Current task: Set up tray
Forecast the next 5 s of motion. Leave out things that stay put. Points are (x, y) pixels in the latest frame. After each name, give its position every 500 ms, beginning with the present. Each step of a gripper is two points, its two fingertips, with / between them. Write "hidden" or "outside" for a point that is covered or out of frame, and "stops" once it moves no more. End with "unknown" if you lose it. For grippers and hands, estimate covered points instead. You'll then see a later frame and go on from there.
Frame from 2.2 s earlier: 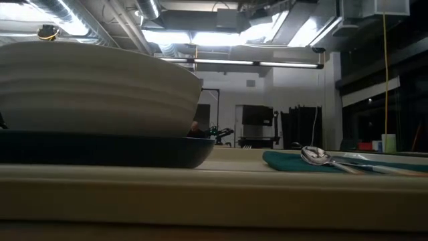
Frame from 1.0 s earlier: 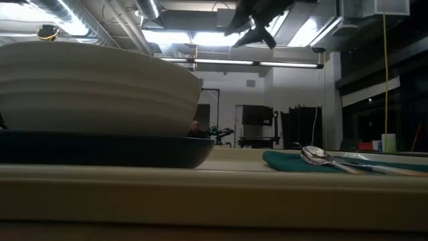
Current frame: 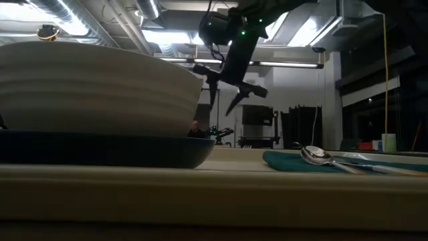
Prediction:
fork with orange and white handle: (246, 152) (246, 152) (246, 152) (246, 152) (246, 152) (246, 152) (246, 152) (246, 152) (245, 150) (243, 149) (235, 121)
robot's right gripper: (211, 108)/(225, 113) (213, 135)/(228, 139) (227, 142)/(241, 145) (219, 151)/(232, 154) (228, 152)/(240, 155) (229, 152)/(237, 154) (230, 153)/(237, 154) (229, 159)/(236, 160) (234, 161)/(236, 161) (235, 152)/(235, 152) (231, 121)/(231, 121)

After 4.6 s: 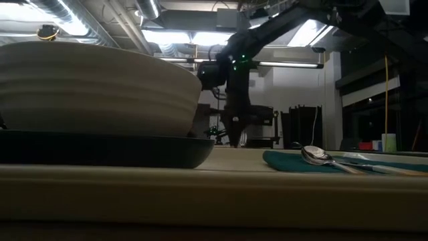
fork with orange and white handle: (242, 144) (233, 115) (226, 55) (263, 19) (292, 40) (304, 101) (309, 140) (311, 157) (315, 161) (316, 165) (316, 165)
robot's right gripper: (234, 146)/(234, 146) (229, 112)/(229, 112) (215, 59)/(215, 59) (258, 25)/(258, 25) (280, 50)/(280, 50) (292, 109)/(292, 109) (294, 140)/(294, 140) (305, 159)/(305, 159) (308, 160)/(308, 160) (304, 160)/(311, 160) (280, 159)/(290, 159)

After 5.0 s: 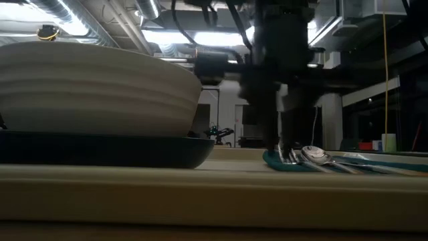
robot's left gripper: outside outside outside outside outside outside (118, 4)/(116, 2) (125, 63)/(124, 62) (97, 11)/(96, 8) outside (77, 42)/(76, 40)
robot's right gripper: (280, 159)/(290, 159) (189, 24)/(207, 36) outside (283, 5)/(287, 13) (336, 9)/(331, 22) (339, 22)/(334, 34) (336, 51)/(333, 63) (336, 51)/(333, 63) (338, 41)/(334, 54) (338, 42)/(334, 55) (335, 51)/(331, 64)

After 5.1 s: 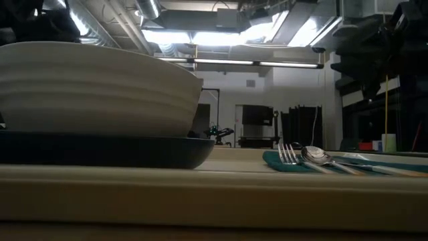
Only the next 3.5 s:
robot's left gripper: (80, 46)/(78, 44) (114, 67)/(113, 67) (120, 63)/(118, 63) (116, 45)/(114, 45) (116, 41)/(115, 40) stops

